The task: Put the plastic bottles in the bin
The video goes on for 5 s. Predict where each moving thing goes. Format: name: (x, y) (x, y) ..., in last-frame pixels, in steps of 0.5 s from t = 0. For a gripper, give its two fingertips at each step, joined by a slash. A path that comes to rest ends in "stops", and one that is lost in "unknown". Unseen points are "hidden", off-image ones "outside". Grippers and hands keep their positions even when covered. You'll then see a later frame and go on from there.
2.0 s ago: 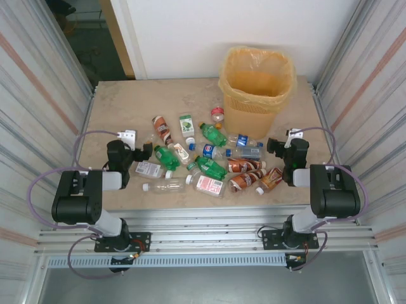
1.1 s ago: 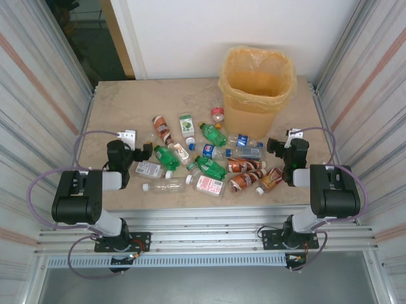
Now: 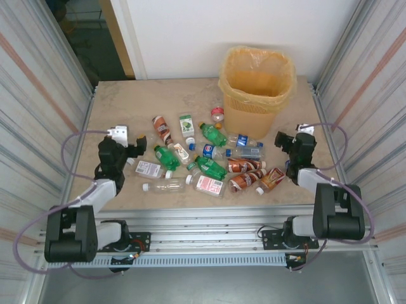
clear water bottle with blue cap and blue label: (292, 165) (292, 165) (292, 165) (292, 165) (292, 166) (296, 161) (306, 145) (311, 105) (289, 63) (269, 56) (259, 74)
robot's left gripper: (118, 134)/(141, 135) (116, 136)/(139, 134) (124, 140)/(144, 136) (124, 141)/(144, 136) (126, 143)/(145, 138) stops
robot's right gripper: (284, 133)/(305, 139) (296, 134)/(316, 147) (290, 156)/(310, 169) (282, 162)/(302, 175) (285, 163)/(300, 174) (288, 164)/(296, 171) (300, 149)/(308, 156) (301, 109)/(311, 114) (280, 63)/(290, 67) (261, 59)/(271, 61) (253, 73)/(263, 75)

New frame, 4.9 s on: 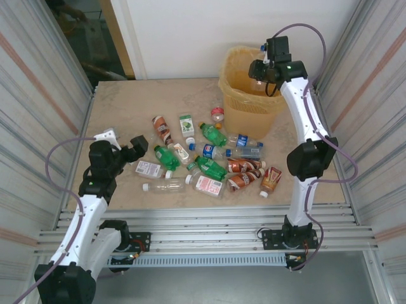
clear water bottle with blue cap and blue label: (261, 68) (252, 98) hidden hidden hidden hidden hidden hidden hidden hidden hidden
tea bottle with red and gold label: (270, 181) (270, 181) (270, 181) (270, 181) (270, 181) (270, 181) (270, 181) (270, 181) (272, 181) (274, 181) (285, 161)
robot's left gripper: (125, 145)/(143, 138) (126, 147)/(144, 140) (126, 148)/(145, 141) (127, 148)/(145, 141) (128, 148)/(146, 141) (129, 149)/(147, 141) (131, 149)/(148, 142) stops
robot's right gripper: (254, 71)/(264, 73) (250, 75)/(265, 77) (252, 67)/(269, 70) (271, 70)/(293, 75) (288, 128)/(311, 136) (277, 170)/(295, 181) (265, 174)/(283, 187) (263, 174)/(280, 186) (266, 178)/(281, 189) (268, 179)/(278, 187) (278, 159)/(288, 167)

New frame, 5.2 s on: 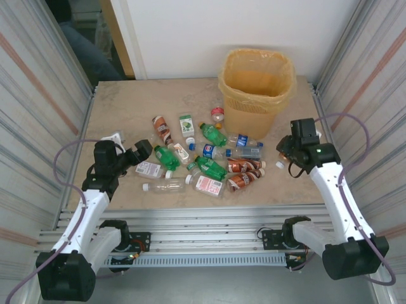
tea bottle with red and gold label: (290, 151) (301, 115) (291, 77) (275, 62) (257, 65) (250, 72) hidden hidden hidden hidden hidden
robot's right gripper: (285, 146)/(296, 154) (297, 108)/(311, 116) (288, 71)/(301, 78) (264, 52)/(276, 57) (249, 58)/(260, 62) (244, 71)/(255, 74) (240, 79)/(254, 83) (240, 76)/(256, 81) (256, 52)/(276, 58) (271, 105)/(295, 112) (266, 156)/(288, 168)

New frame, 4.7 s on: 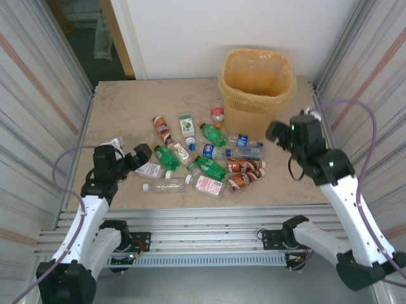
brown coffee bottle: (244, 180) (244, 180) (244, 180) (244, 180) (248, 184) (263, 170) (277, 156) (287, 126) (282, 81) (270, 59) (262, 69)
robot's right gripper: (275, 127)/(298, 137) (257, 169)/(277, 183) (234, 176)/(252, 190) (233, 176)/(248, 189) (240, 180)/(253, 193) (244, 183)/(253, 191) (262, 164)/(271, 173) (282, 126)/(294, 134) (271, 79)/(284, 85) (261, 60)/(272, 65) (254, 73)/(265, 76)

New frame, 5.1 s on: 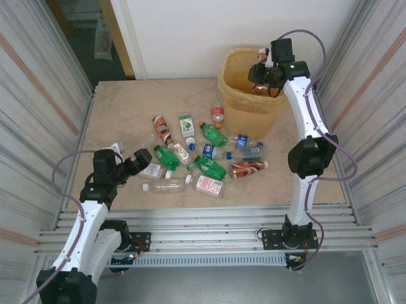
brown coffee bottle: (261, 73) (260, 83) hidden hidden hidden hidden hidden hidden hidden hidden hidden
robot's left gripper: (133, 163)/(149, 154) (133, 163)/(148, 153) (132, 163)/(148, 153) (132, 163)/(148, 154) (131, 163)/(147, 153) (130, 163)/(146, 153) (132, 163)/(148, 153) (135, 171)/(154, 161) (144, 193)/(164, 181) (150, 197)/(166, 181) (152, 197)/(166, 179)
robot's right gripper: (253, 76)/(264, 79) (253, 82)/(266, 85) (251, 83)/(266, 87) (253, 74)/(272, 79) (258, 62)/(281, 67) (267, 99)/(291, 106) (267, 137)/(291, 148) (261, 154)/(284, 165) (262, 154)/(285, 165) (258, 154)/(281, 163) (259, 155)/(281, 164)

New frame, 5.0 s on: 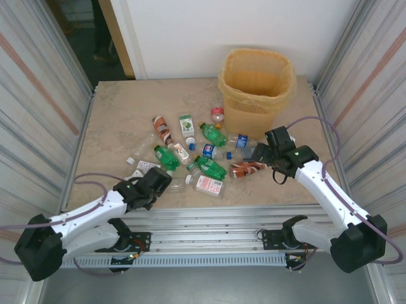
clear unlabeled bottle with white cap: (165, 186) (167, 189) (166, 193) (164, 179) (161, 165) (177, 148) (186, 137) (194, 127) (235, 82) (252, 58) (250, 66)
robot's left gripper: (152, 197)/(166, 179) (155, 197)/(167, 181) (156, 193)/(163, 182) (153, 191)/(159, 180) (152, 160)/(160, 152) (176, 130)/(183, 126) (184, 126)/(190, 124) (173, 121)/(183, 117) (150, 119)/(165, 119) (147, 127)/(164, 125) (142, 130)/(160, 128)
robot's right gripper: (259, 155)/(281, 164) (256, 154)/(278, 163) (253, 152)/(274, 161) (246, 151)/(268, 156) (213, 150)/(230, 148) (183, 149)/(194, 142) (179, 146)/(185, 141) (181, 144)/(187, 141) (219, 93)/(228, 92) (244, 60)/(254, 62) (241, 70)/(251, 73)

